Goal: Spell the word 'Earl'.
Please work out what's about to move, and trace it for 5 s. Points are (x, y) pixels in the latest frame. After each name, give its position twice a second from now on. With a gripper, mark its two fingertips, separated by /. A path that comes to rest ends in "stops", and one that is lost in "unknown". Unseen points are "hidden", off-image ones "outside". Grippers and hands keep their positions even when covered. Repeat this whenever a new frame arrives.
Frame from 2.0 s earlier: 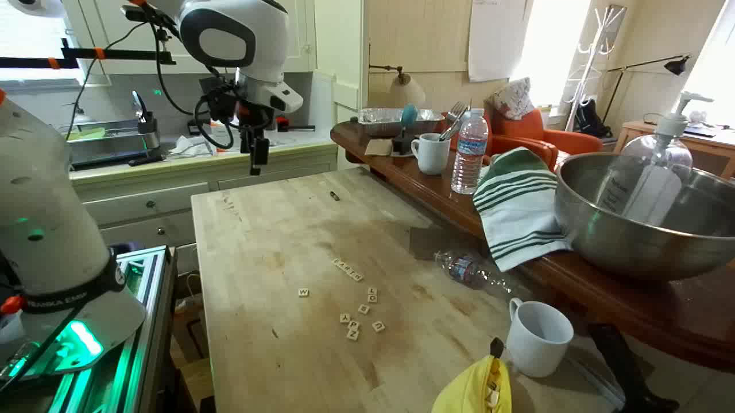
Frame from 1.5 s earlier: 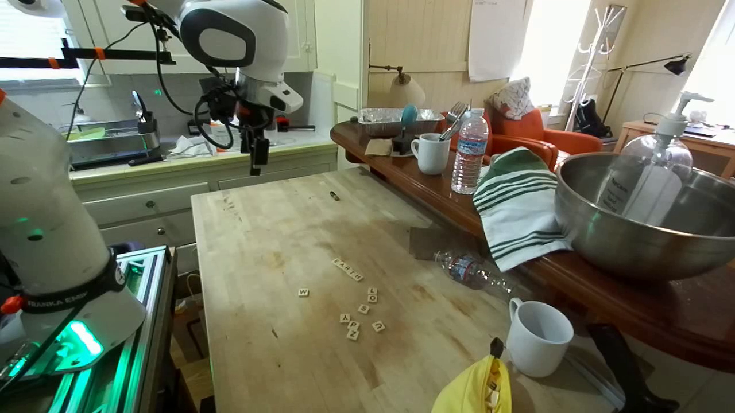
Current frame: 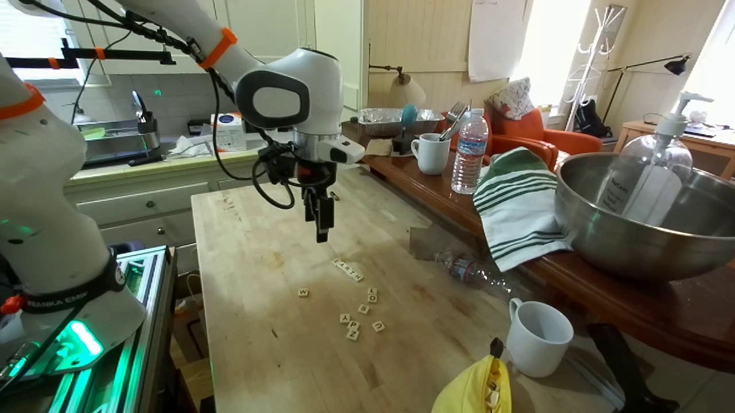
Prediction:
gripper: (322, 241)/(311, 222) (324, 247)/(312, 227) (345, 260)/(325, 240) (347, 258)/(326, 239) (362, 254)/(343, 241) (354, 261)/(349, 258) (352, 266)/(352, 266) (351, 269)/(351, 269) (352, 271)/(352, 271) stops

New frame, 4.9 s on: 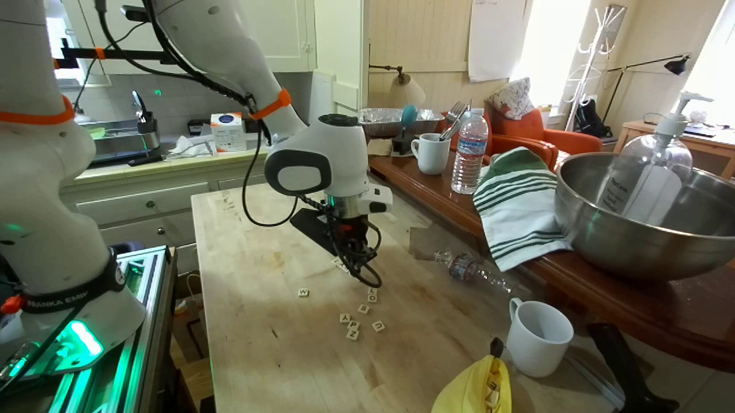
cream letter tile: (358, 278) (368, 285) (378, 293) (384, 297) (388, 299) (388, 299) (389, 299) (391, 298) (392, 292) (389, 285) (379, 282)
gripper: (356, 274)/(355, 274) (363, 280)/(363, 280) (374, 291)/(374, 291) (380, 294)/(380, 294) (390, 289)/(389, 289) (393, 293)/(392, 293) (392, 299)/(392, 298) (395, 297)/(395, 297) (397, 288)/(397, 288) (393, 283)/(393, 283) (382, 279)/(382, 279)

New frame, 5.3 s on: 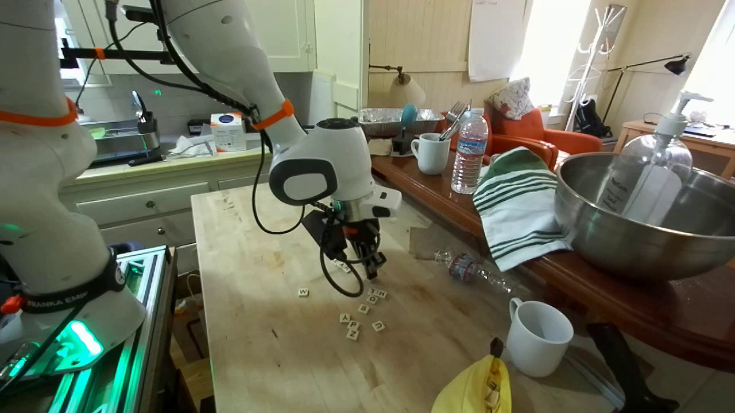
cream letter tile: (372, 280) (363, 278) (357, 276) stops
gripper: (373, 277)/(373, 277) (362, 275)/(362, 275) (358, 274)/(358, 274) (358, 274)/(358, 274) (357, 273)/(357, 272) (356, 272)/(356, 272) (356, 272)/(356, 272) (356, 272)/(356, 272) (357, 272)/(357, 272) (356, 266)/(356, 266) (354, 262)/(346, 251)

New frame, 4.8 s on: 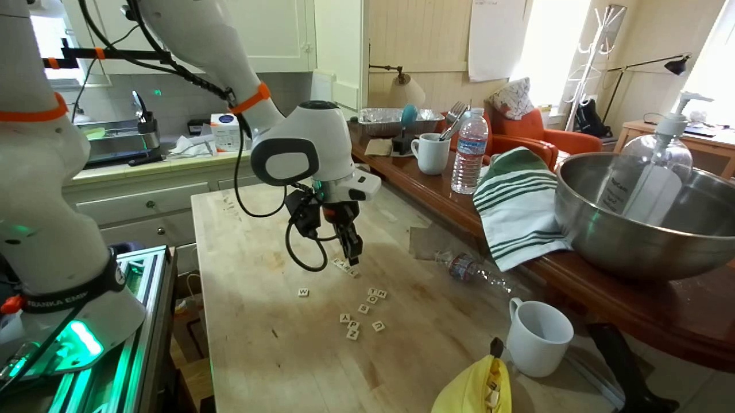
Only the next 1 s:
gripper: (355, 264)/(350, 257) (355, 259)/(340, 243) (355, 254)/(336, 237)

